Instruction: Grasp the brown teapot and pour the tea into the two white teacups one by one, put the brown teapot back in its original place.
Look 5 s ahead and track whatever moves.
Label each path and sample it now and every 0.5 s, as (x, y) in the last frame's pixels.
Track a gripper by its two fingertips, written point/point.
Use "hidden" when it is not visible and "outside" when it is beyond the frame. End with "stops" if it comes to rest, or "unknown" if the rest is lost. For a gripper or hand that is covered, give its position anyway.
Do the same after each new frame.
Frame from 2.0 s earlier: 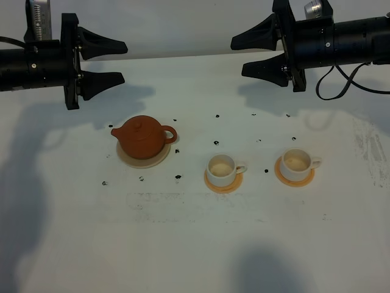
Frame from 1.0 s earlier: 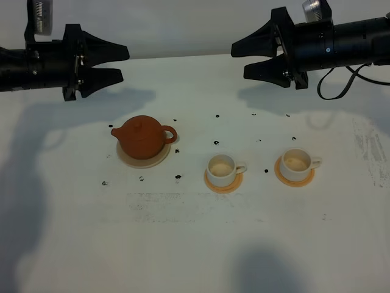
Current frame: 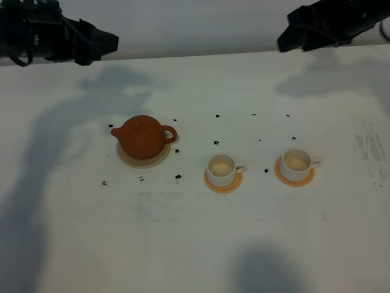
left gripper: (117, 44)/(96, 57) (109, 51)/(89, 63) (101, 58)/(82, 69) (102, 67)/(84, 76) (139, 82)/(121, 88) (155, 89)/(136, 92) (165, 98)/(146, 100) (176, 110)/(158, 110) (183, 116)/(165, 116) stops

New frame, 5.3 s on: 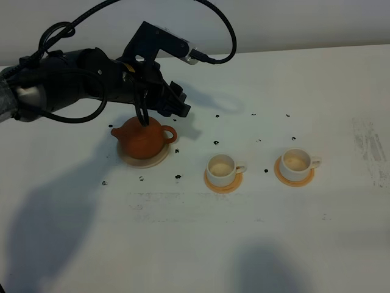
left gripper: (186, 114)/(168, 115) (190, 117)/(171, 119) (194, 120)/(174, 123) (198, 123)/(177, 127) (202, 129)/(181, 132) (205, 134)/(184, 136) (204, 138)/(184, 140) (201, 145)/(182, 145) (197, 152)/(177, 151) (191, 156)/(169, 154) (182, 161)/(160, 157)

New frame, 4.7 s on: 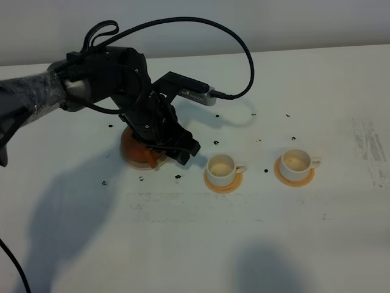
left gripper: (186, 157)/(165, 154) (178, 164)/(157, 159) (169, 171)/(148, 162) (162, 175)/(141, 163) (156, 177)/(135, 164) (151, 174)/(131, 162) (147, 167)/(127, 156) (136, 155)/(118, 152) (124, 150)/(109, 155) (119, 166)/(104, 170) (119, 164)/(103, 165)

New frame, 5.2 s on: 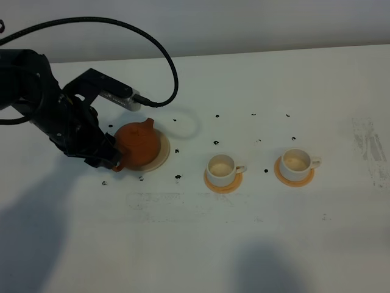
left gripper: (118, 164)/(103, 163) (123, 166)/(108, 164) (127, 164)/(110, 163) (130, 163)/(113, 162) (133, 163)/(115, 162) (134, 163)/(116, 162) (133, 163)/(116, 162) (129, 163)/(117, 161) (124, 163)/(117, 160) (121, 164)/(115, 161) (121, 162)/(114, 158)

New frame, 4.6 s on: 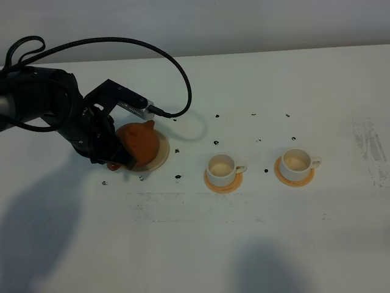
brown teapot: (135, 145) (136, 142) (143, 137) (150, 131) (158, 136) (169, 129) (178, 131) (186, 133) (187, 138) (187, 137) (187, 135)
left gripper: (121, 164)/(115, 161) (121, 161)/(114, 157) (125, 154)/(119, 150) (129, 146)/(124, 141) (136, 143)/(132, 138) (143, 133)/(141, 127) (151, 132)/(150, 126) (159, 131)/(159, 125) (161, 132)/(162, 126) (162, 129)/(164, 123) (163, 127)/(165, 121)

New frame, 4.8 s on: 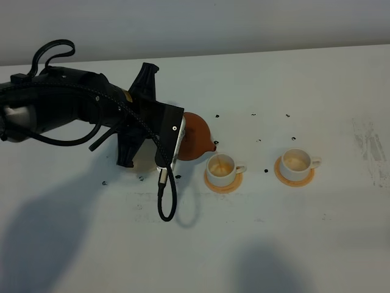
brown teapot: (186, 136) (187, 134) (188, 133) (189, 132) (191, 131) (191, 129) (190, 129) (190, 129) (190, 130) (191, 131) (195, 130)
left gripper: (162, 128)/(165, 121) (164, 126)/(166, 120) (165, 124)/(168, 119) (167, 122)/(170, 117) (169, 121)/(173, 115) (170, 119)/(173, 114) (168, 118)/(172, 113) (169, 118)/(172, 113) (169, 119)/(172, 113) (170, 119)/(174, 114) (174, 118)/(179, 113)

